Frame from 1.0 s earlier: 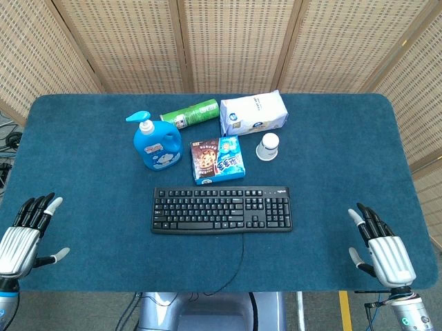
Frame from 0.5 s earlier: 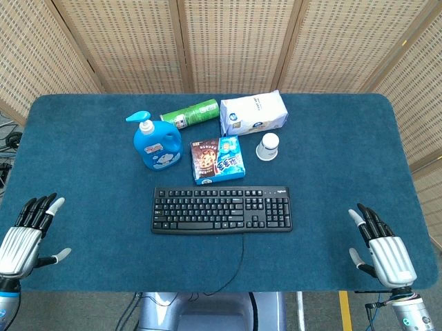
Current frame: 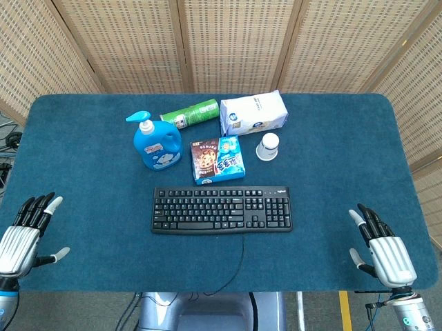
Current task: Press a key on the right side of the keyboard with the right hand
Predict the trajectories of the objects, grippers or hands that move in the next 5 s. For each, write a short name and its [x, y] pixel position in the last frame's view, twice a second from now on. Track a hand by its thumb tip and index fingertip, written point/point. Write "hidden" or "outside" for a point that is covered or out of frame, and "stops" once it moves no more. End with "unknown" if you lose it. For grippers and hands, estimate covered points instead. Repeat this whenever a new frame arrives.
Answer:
right hand: [352, 250]/[350, 211] [348, 248]/[347, 210] [331, 237]/[322, 201] [303, 233]/[289, 206] [286, 234]/[272, 210] [282, 234]/[269, 211] [282, 233]/[268, 211] [280, 234]/[267, 212] [281, 234]/[268, 212] [282, 234]/[269, 212] [284, 232]/[271, 209]

